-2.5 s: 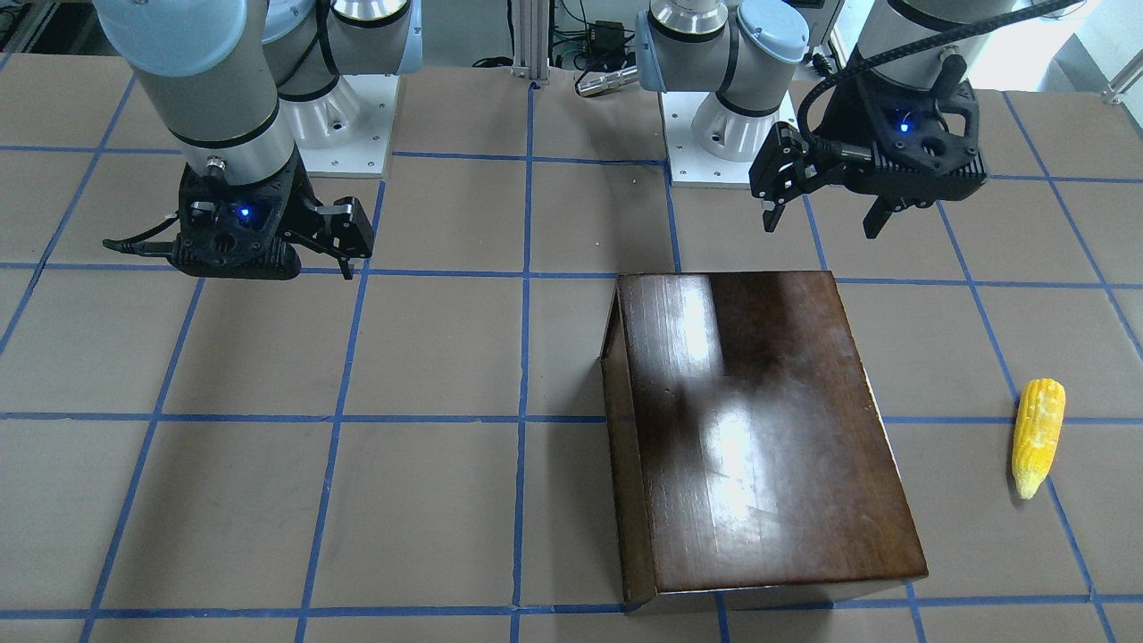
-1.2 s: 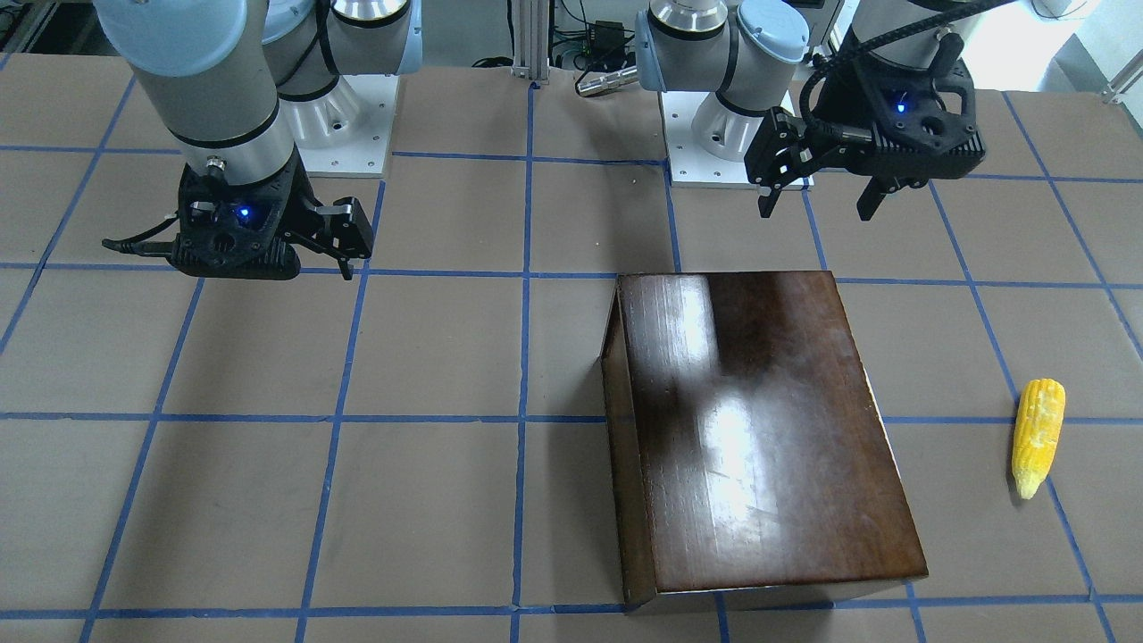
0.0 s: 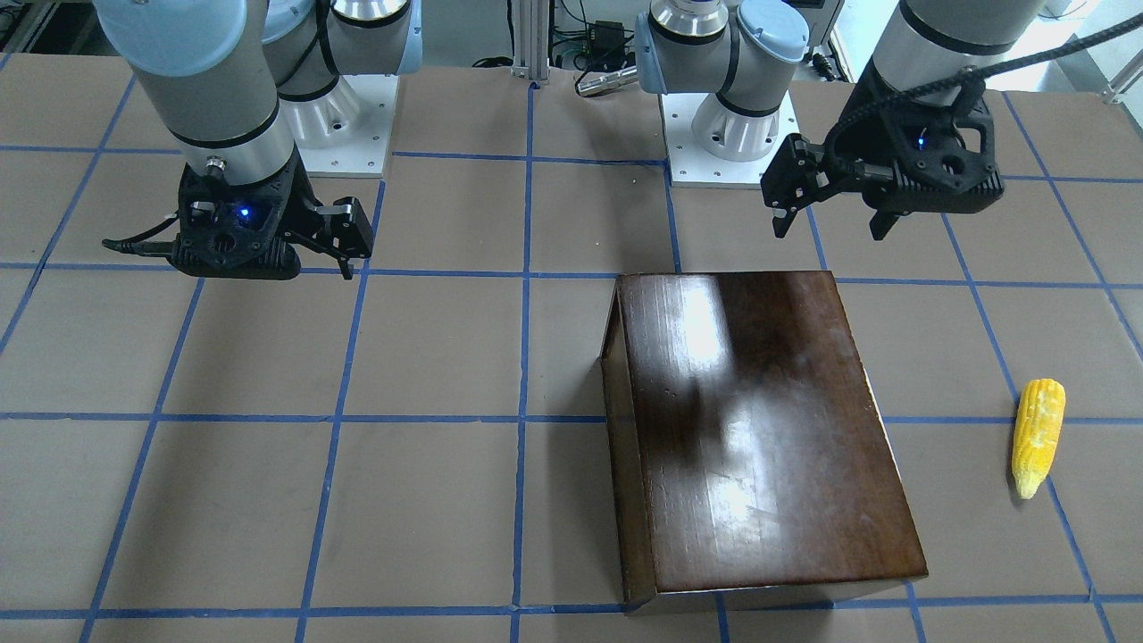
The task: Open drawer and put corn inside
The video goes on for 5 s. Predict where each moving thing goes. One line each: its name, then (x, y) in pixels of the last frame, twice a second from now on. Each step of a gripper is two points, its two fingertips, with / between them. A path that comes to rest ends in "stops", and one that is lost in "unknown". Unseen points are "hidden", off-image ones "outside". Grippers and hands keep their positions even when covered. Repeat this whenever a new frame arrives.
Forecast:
robot's left gripper: (869, 236)/(780, 234) (935, 281)/(854, 275) (997, 331)/(925, 319) (999, 406)/(931, 394) (968, 426)/(908, 423) (954, 432)/(896, 428) (942, 435)/(885, 429) (930, 434)/(875, 428) (922, 435)/(869, 429) stops

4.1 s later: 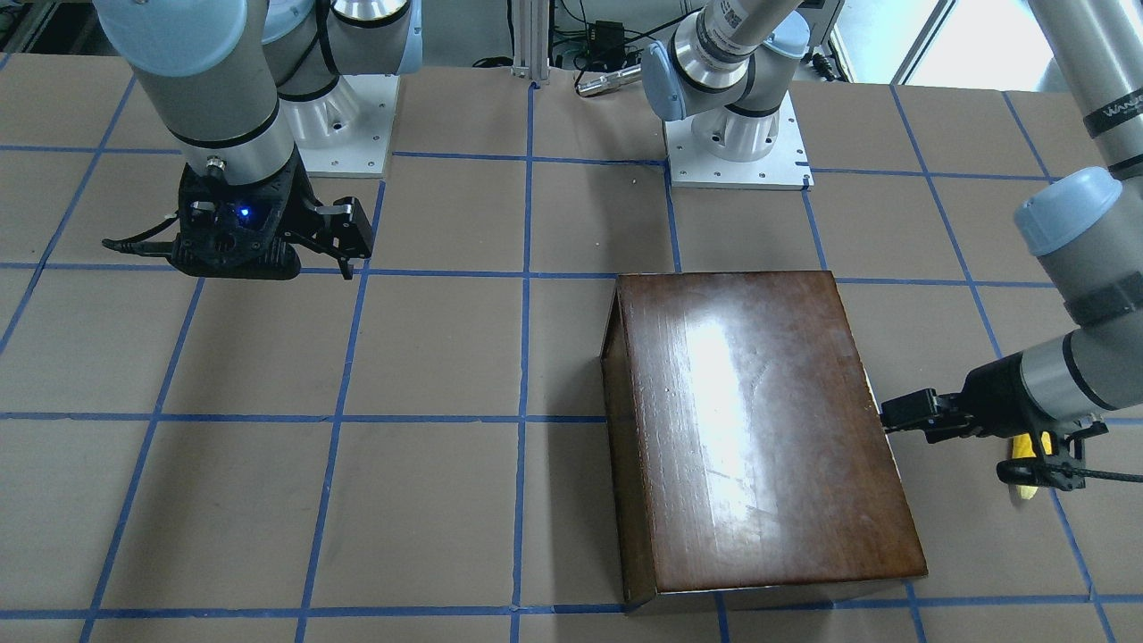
wooden drawer with white handle: hidden hidden (824, 427) (829, 427) (841, 426) (854, 425) (867, 423) (877, 423) (886, 423) (895, 422) (903, 421)
robot's left gripper: (921, 435)/(868, 429) (917, 436)/(864, 431) (917, 435)/(865, 430) (924, 433)/(871, 429) (931, 433)/(878, 429) (948, 430)/(897, 428) (959, 426)/(909, 426) (968, 423)/(920, 424) (979, 420)/(930, 420) (988, 418)/(938, 417) (1003, 413)/(952, 412)

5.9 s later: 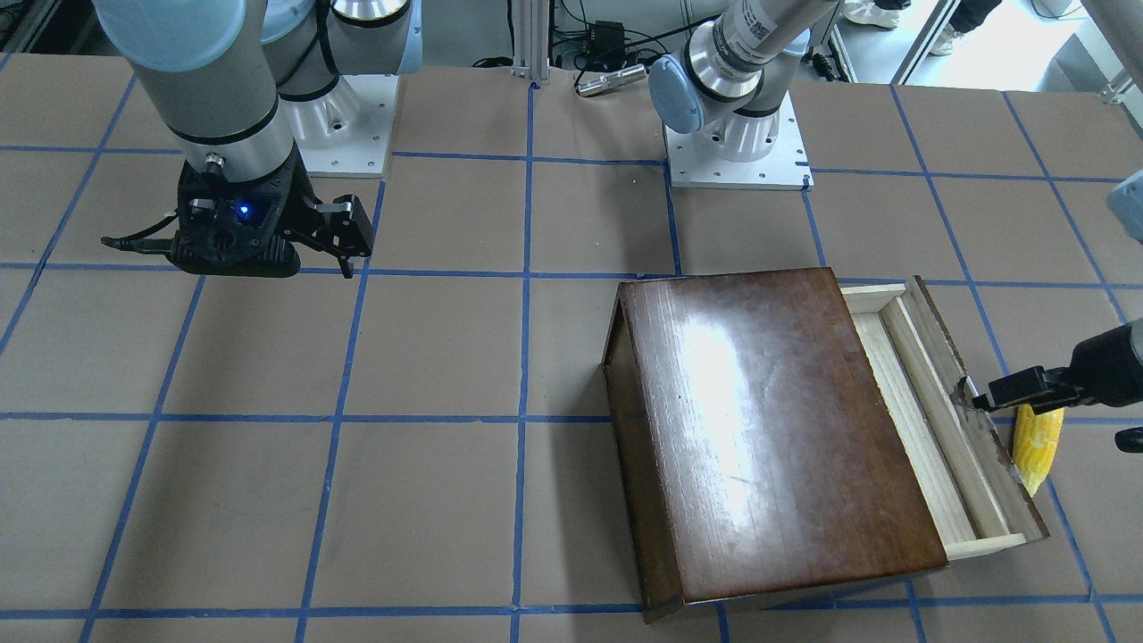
yellow corn cob: (1038, 436) (1038, 436) (1038, 436) (1038, 436) (1038, 437) (1039, 439) (1042, 439) (1051, 439) (1097, 437) (1060, 420) (1023, 402)
robot's left gripper: (1028, 407)/(975, 407) (1078, 397)/(1016, 393) (1109, 408)/(1042, 391) (1095, 415)/(1033, 396) (1070, 428)/(1010, 409) (1055, 429)/(1008, 414) (1040, 426)/(1020, 420) (1049, 426)/(1029, 420) (1093, 425)/(1074, 419) (1093, 404)/(1071, 399) (1029, 373)/(1008, 373)

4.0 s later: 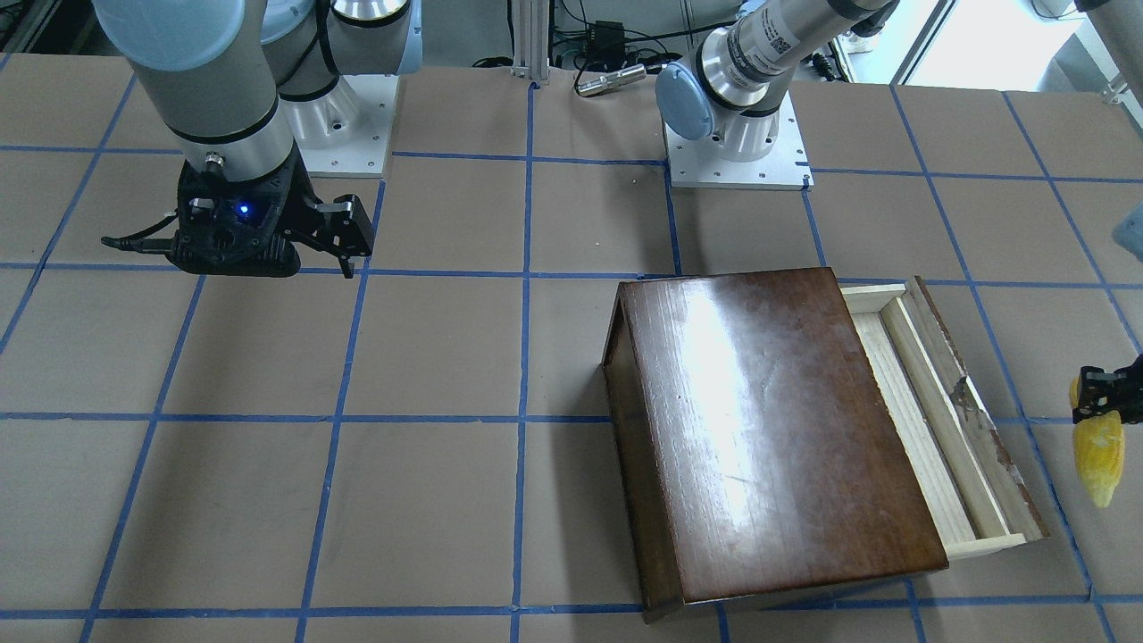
yellow corn cob: (1098, 438) (1061, 420) (1025, 403) (990, 399) (957, 406) (932, 410) (922, 410) stops
robot's left gripper: (1092, 425)/(1072, 420) (1095, 405)/(1073, 400) (1033, 374)/(1011, 374) (962, 376)/(942, 378) (929, 388)/(911, 391) (941, 383)/(896, 391) (972, 361)/(906, 372) (946, 312)/(869, 321) (849, 260)/(763, 263) (838, 231)/(750, 231) (855, 261)/(765, 262)

